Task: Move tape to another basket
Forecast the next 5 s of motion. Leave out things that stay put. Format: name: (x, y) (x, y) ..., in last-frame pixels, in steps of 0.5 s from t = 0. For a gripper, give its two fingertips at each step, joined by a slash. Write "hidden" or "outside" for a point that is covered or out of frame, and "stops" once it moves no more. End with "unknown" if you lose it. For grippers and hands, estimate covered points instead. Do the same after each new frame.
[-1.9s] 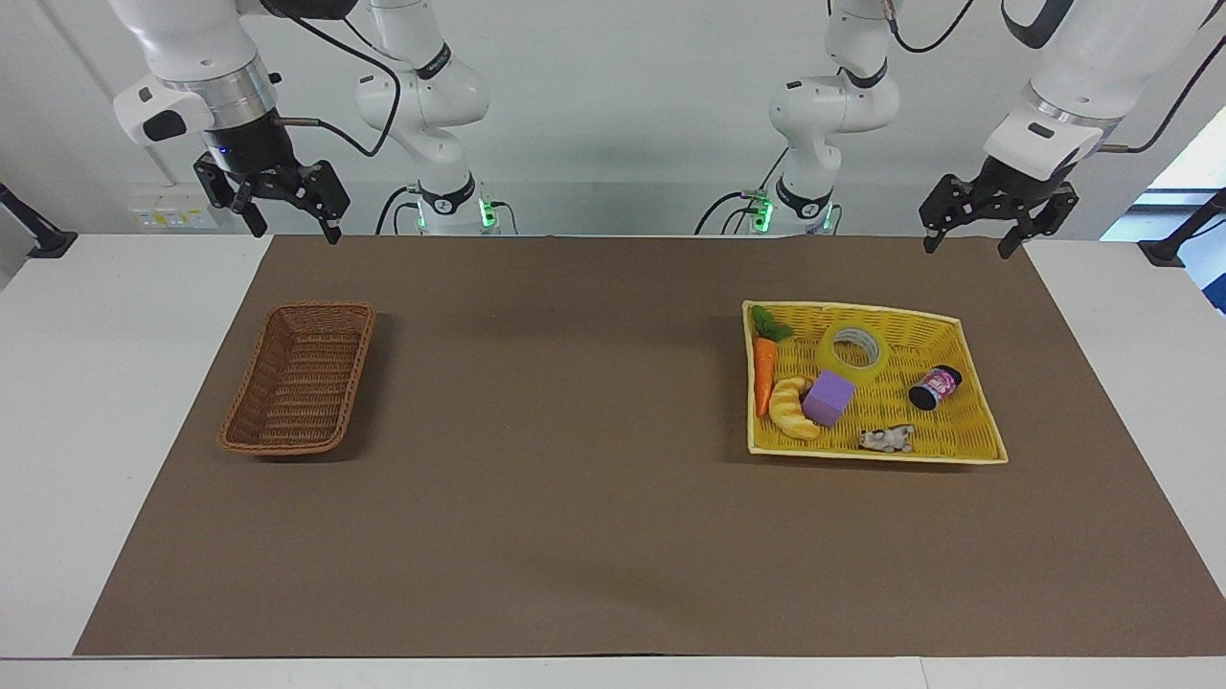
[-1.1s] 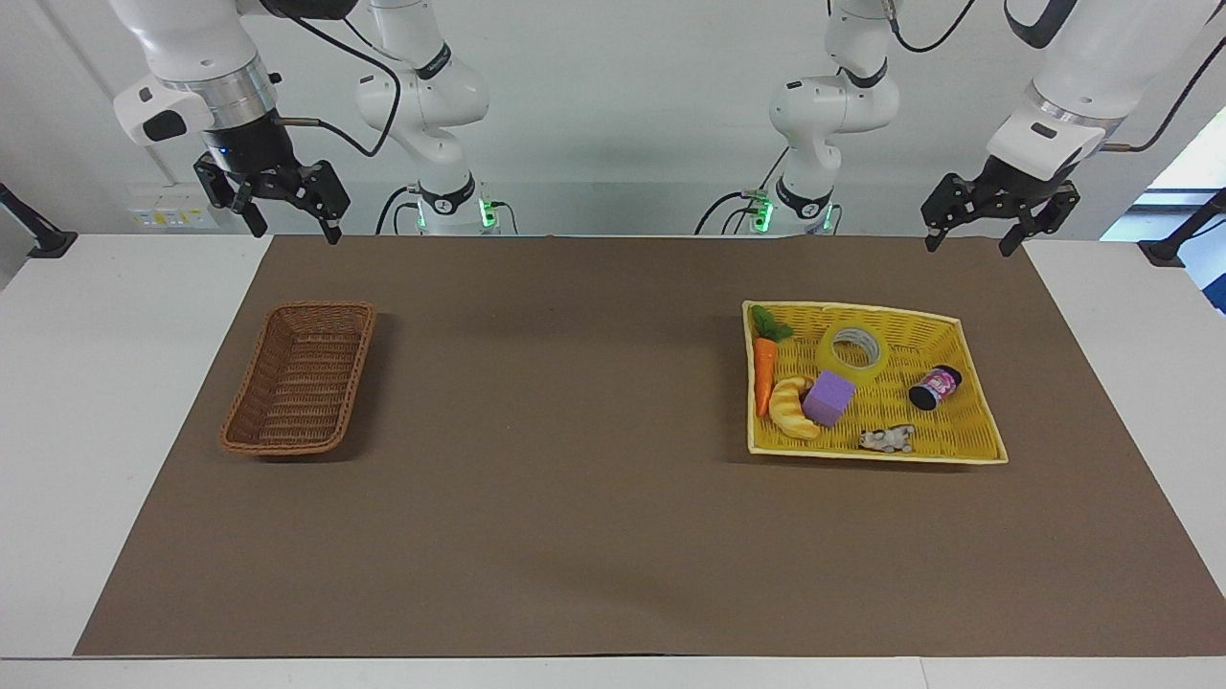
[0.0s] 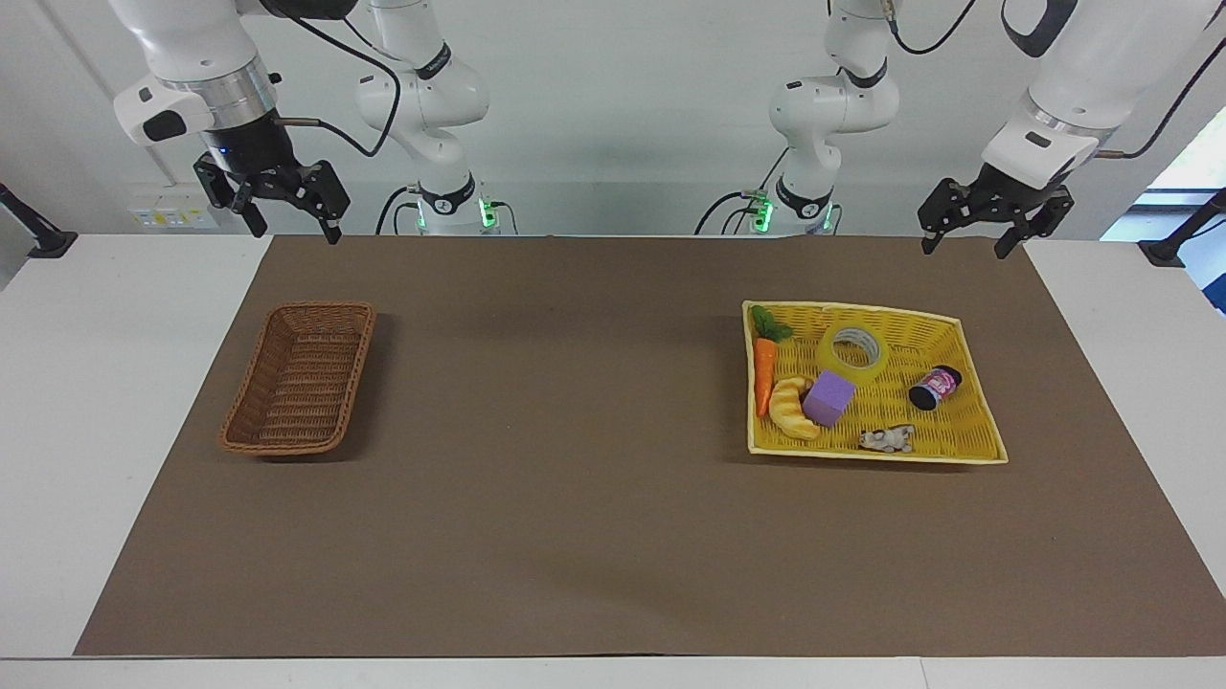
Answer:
yellow tape roll: (852, 352) (852, 352) (852, 352) (852, 352) (852, 352) (852, 352) (852, 352) (852, 350) (849, 341) (866, 332) (900, 312)
robot's left gripper: (932, 248)/(1000, 252) (918, 253)/(983, 256) (887, 284)/(946, 287) (862, 316)/(915, 318) (846, 346)/(896, 349) (854, 347)/(903, 352) (857, 349)/(889, 353) (863, 352)/(881, 354) (866, 352)/(877, 353) (885, 342)/(896, 344) (917, 320)/(930, 321)

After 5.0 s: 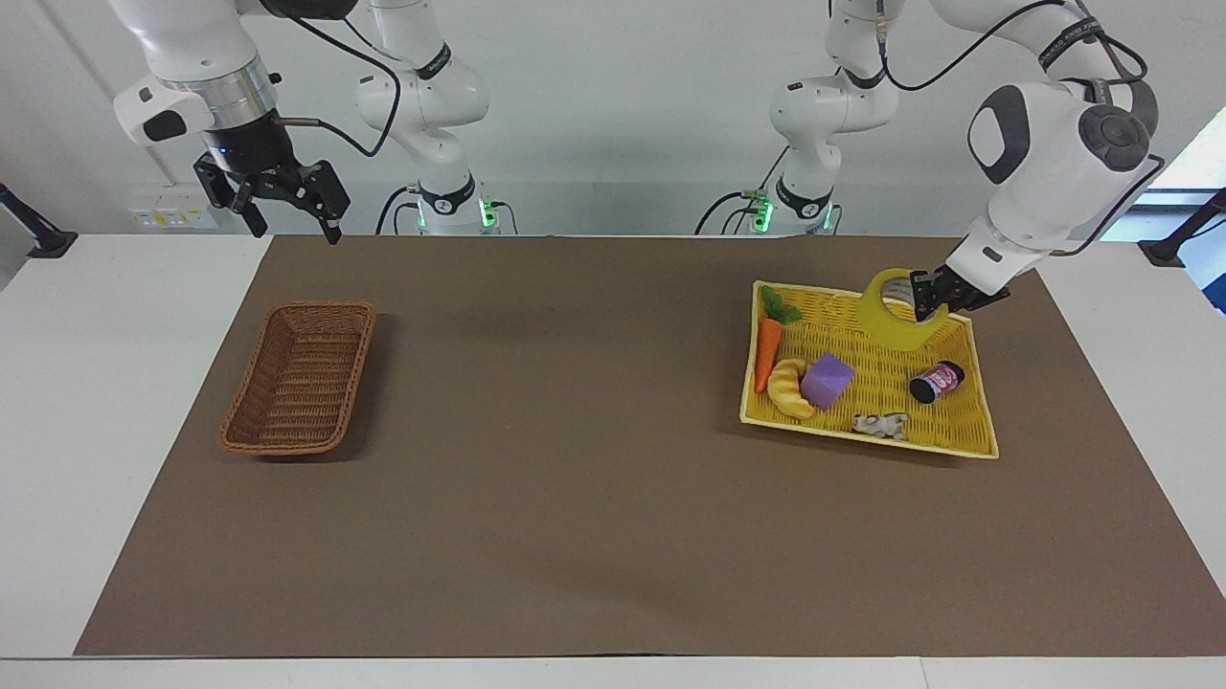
yellow tape roll: (902, 310) (909, 310) (894, 310) (876, 310) (751, 288) (636, 289) (614, 307) (598, 313) (586, 310) (564, 306) (545, 301)
robot's left gripper: (920, 319)/(933, 319) (939, 310)/(952, 309) (903, 312)/(916, 310) (809, 300)/(821, 297) (724, 280)/(737, 277) (647, 298)/(659, 296) (630, 316)/(641, 314) (611, 318)/(623, 316) (591, 313)/(603, 312) (570, 311)/(582, 310) (566, 308)/(579, 308)
robot's right gripper: (265, 231)/(333, 238) (263, 231)/(332, 238) (259, 228)/(328, 235) (351, 285)/(410, 286) (491, 319)/(542, 325) (545, 309)/(590, 316) (520, 303)/(568, 301) (519, 303)/(564, 292) (513, 304)/(557, 288) (512, 308)/(553, 293) (528, 307)/(540, 303)

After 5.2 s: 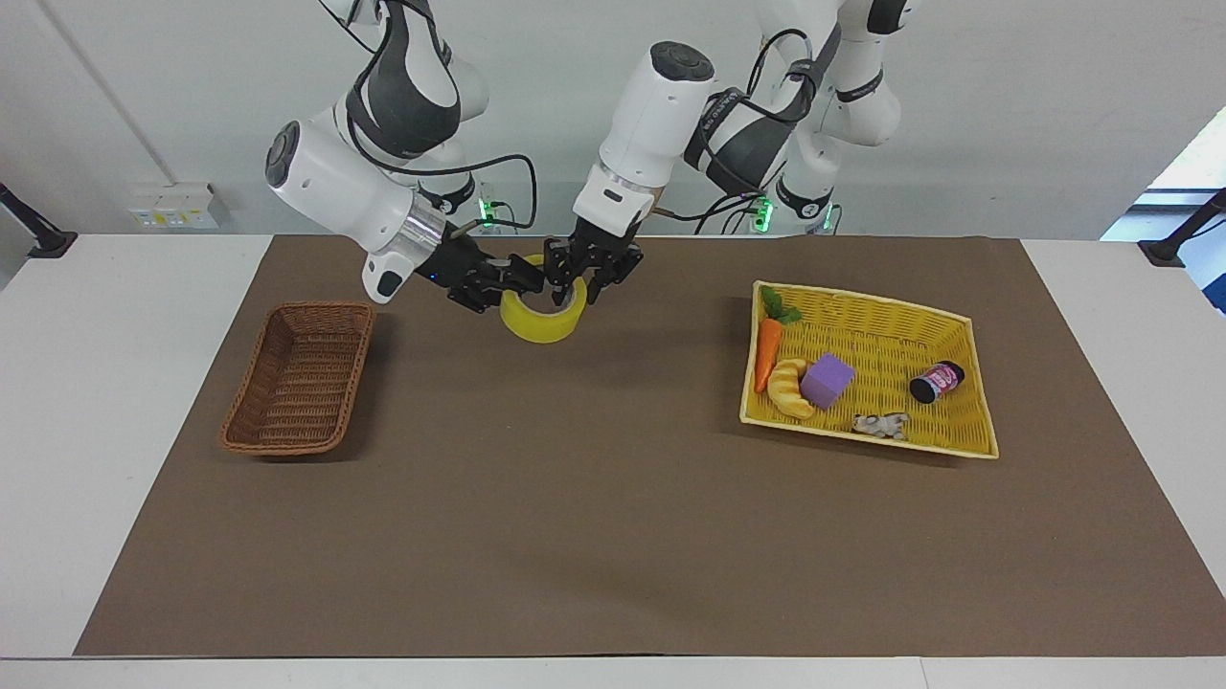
yellow tape roll: (542, 299) (540, 299) (544, 297) (508, 312) (334, 345) (294, 354) (303, 361) (307, 370) (301, 378) stops
robot's left gripper: (557, 302)/(586, 301) (546, 287)/(596, 287) (579, 279)/(630, 280) (662, 289)/(714, 289) (771, 320)/(820, 318) (837, 325)/(891, 322) (891, 297)/(950, 299) (925, 252)/(989, 253) (934, 232)/(999, 233) (931, 230)/(996, 231) (922, 225)/(988, 227)
robot's right gripper: (527, 308)/(533, 306) (529, 306)/(531, 306) (533, 306)/(534, 305) (457, 328)/(459, 328) (299, 347)/(301, 347) (288, 361)/(290, 362) (295, 366)/(296, 366) (294, 369)/(308, 370) (236, 376)/(284, 376) (248, 347)/(306, 351) (246, 242)/(310, 248)

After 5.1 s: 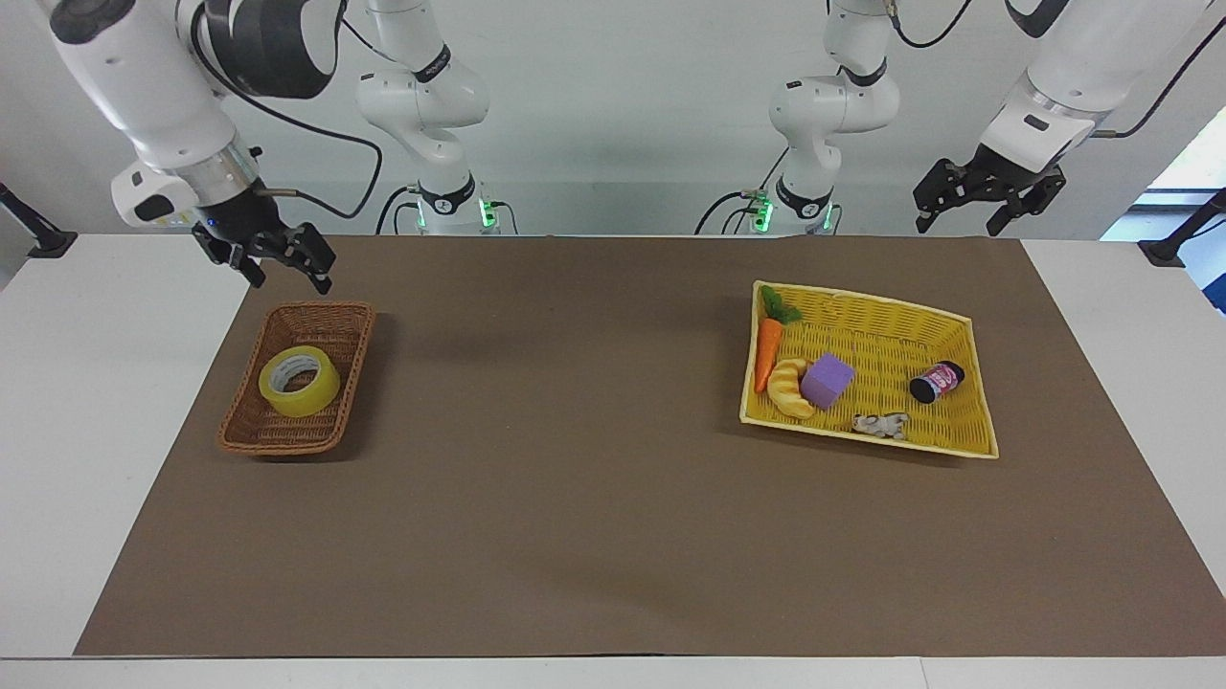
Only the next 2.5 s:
robot's right gripper: (241, 228)/(306, 234) (246, 187)/(314, 189) (245, 204)/(315, 206) (264, 216)/(334, 216) stops

